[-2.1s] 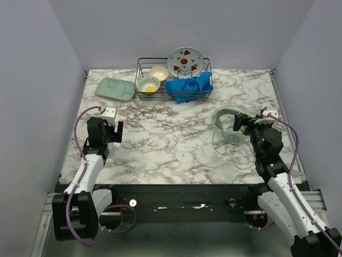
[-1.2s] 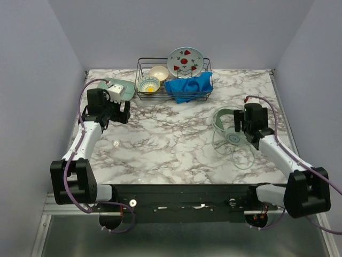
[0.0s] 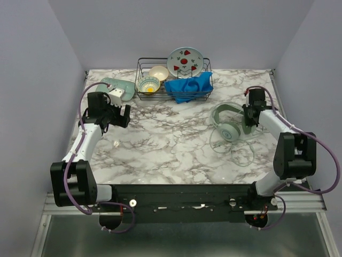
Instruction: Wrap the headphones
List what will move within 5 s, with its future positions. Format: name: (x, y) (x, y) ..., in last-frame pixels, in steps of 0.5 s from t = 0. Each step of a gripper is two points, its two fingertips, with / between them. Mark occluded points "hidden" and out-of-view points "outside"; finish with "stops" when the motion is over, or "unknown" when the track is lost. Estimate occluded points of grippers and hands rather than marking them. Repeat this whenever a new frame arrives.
mint green wired headphones: (231, 123) (197, 125) (164, 120) (156, 121) (151, 122) (148, 128) (146, 137) (147, 134) (144, 104) (138, 81) (136, 70)
robot's left gripper: (115, 114)/(130, 119) (120, 104)/(134, 111) (134, 107)/(148, 116) (133, 111)/(145, 118) (136, 111)/(136, 111) (135, 106)/(135, 106) (141, 112)/(141, 112) (141, 113)/(141, 113) (124, 95)/(124, 95) (114, 69)/(114, 69) (106, 57)/(106, 57)
robot's right gripper: (249, 123)/(254, 122) (217, 119)/(223, 115) (176, 114)/(180, 109) (173, 112)/(178, 107) (168, 116)/(179, 104) (173, 125)/(184, 105) (175, 127)/(183, 109) (171, 113)/(171, 113) (195, 118)/(195, 118) (196, 138)/(210, 122) (194, 128)/(209, 114)

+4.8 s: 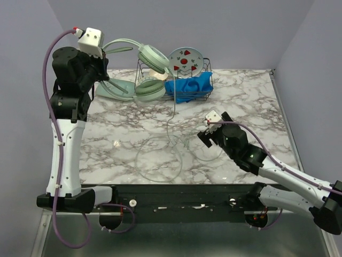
mint green wired headphones: (135, 71) (136, 69) (136, 67) (137, 74) (153, 96) (171, 118) (178, 128) (181, 126) (181, 112) (179, 92) (157, 59)
robot's left gripper: (108, 59)/(108, 59) (106, 56)/(106, 56) (105, 52)/(105, 52) (102, 56)/(102, 56) (131, 79)/(131, 79) (157, 97)/(157, 97) (166, 104)/(166, 104) (168, 102)/(168, 102) (160, 82)/(160, 82) (151, 67)/(151, 67) (135, 55)/(135, 55)
robot's right gripper: (203, 131)/(219, 118) (174, 128)/(187, 112) (170, 121)/(178, 114) (183, 118)/(183, 118) (212, 102)/(212, 102) (211, 86)/(211, 86) (205, 77)/(205, 77) (188, 94)/(193, 89) (172, 101)/(180, 94) (165, 114)/(172, 109) (161, 117)/(161, 117)

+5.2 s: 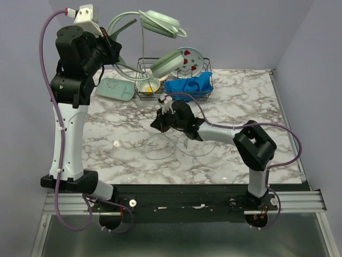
mint green wired headphones: (147, 46) (130, 51) (145, 90) (159, 115) (166, 118) (171, 101) (167, 80) (152, 53) (130, 41) (122, 54) (120, 54)
robot's left gripper: (119, 44)/(119, 44) (100, 52)/(100, 52) (128, 80)/(128, 80) (147, 93)/(147, 93) (153, 95)/(153, 95) (153, 78)/(153, 78) (145, 58)/(145, 58) (126, 42)/(126, 42) (100, 43)/(100, 43) (89, 60)/(89, 60) (88, 53)/(88, 53)
robot's right gripper: (151, 125)/(151, 125) (149, 139)/(149, 139) (175, 115)/(175, 115) (203, 97)/(203, 97) (200, 96)/(201, 96) (167, 96)/(172, 93) (159, 113)/(163, 112) (165, 128)/(165, 128) (150, 148)/(150, 148) (150, 144)/(150, 144) (164, 143)/(164, 143)

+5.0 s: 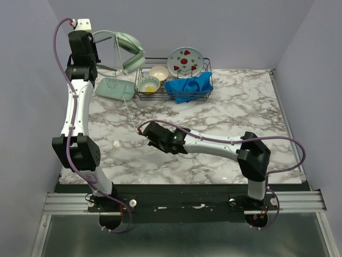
mint green wired headphones: (120, 54) (121, 48) (123, 50) (131, 76) (148, 108) (160, 118) (166, 119) (170, 102) (171, 86) (160, 68) (127, 38)
robot's left gripper: (88, 53)/(88, 53) (90, 50)/(90, 50) (90, 44)/(90, 44) (105, 70)/(105, 70) (126, 86)/(126, 86) (146, 96)/(146, 96) (152, 97)/(152, 97) (150, 72)/(150, 72) (145, 58)/(145, 58) (130, 47)/(130, 47) (104, 44)/(104, 44)
robot's right gripper: (164, 144)/(164, 144) (167, 145)/(167, 145) (170, 144)/(170, 144) (175, 130)/(175, 130) (198, 99)/(198, 99) (208, 80)/(208, 80) (212, 83)/(212, 83) (179, 100)/(184, 95) (166, 113)/(171, 109) (172, 131)/(174, 131) (153, 145)/(154, 144)

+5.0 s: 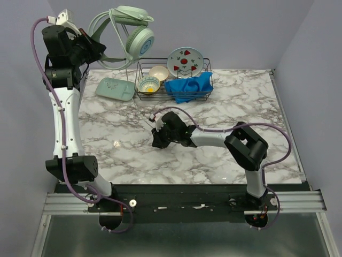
mint green wired headphones: (125, 36) (110, 28) (120, 51) (132, 72) (139, 76) (143, 66) (143, 54) (131, 45) (131, 60) (154, 100) (164, 118)
robot's left gripper: (104, 45)/(104, 45) (78, 32)/(78, 32) (72, 43)/(72, 43) (108, 66)/(108, 66) (116, 63)/(116, 63) (124, 57)/(124, 57) (121, 51)/(121, 51) (102, 45)/(102, 45) (96, 54)/(96, 54) (130, 78)/(130, 78) (152, 94)/(152, 94)
robot's right gripper: (153, 145)/(154, 144) (152, 153)/(152, 151) (158, 152)/(159, 150) (177, 122)/(179, 120) (194, 101)/(196, 100) (203, 123)/(205, 121) (174, 135)/(176, 134) (148, 151)/(149, 148) (150, 146)/(151, 143) (191, 104)/(194, 102) (223, 82)/(226, 81)

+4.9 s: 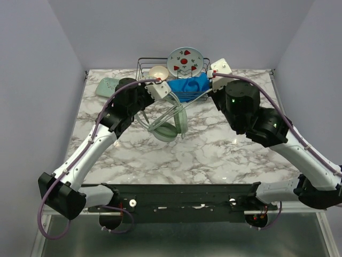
mint green wired headphones: (163, 117) (168, 121) (172, 107) (175, 100) (175, 96) (174, 92) (174, 89) (174, 89) (172, 85) (172, 85) (165, 66)
robot's left gripper: (149, 90)/(149, 90) (157, 95)/(157, 95) (156, 79)/(156, 79) (155, 71)/(155, 71) (153, 67)/(153, 67) (151, 65)/(151, 65) (150, 65)/(150, 65) (150, 65)/(150, 65) (146, 63)/(146, 63) (146, 62)/(146, 62) (137, 52)/(137, 52)
robot's right gripper: (217, 86)/(220, 85) (218, 82)/(221, 81) (176, 97)/(179, 93) (164, 107)/(170, 101) (166, 116)/(172, 109) (168, 120)/(180, 108) (169, 124)/(184, 112) (175, 120)/(190, 111) (173, 128)/(185, 121) (182, 125)/(182, 125) (165, 132)/(165, 132)

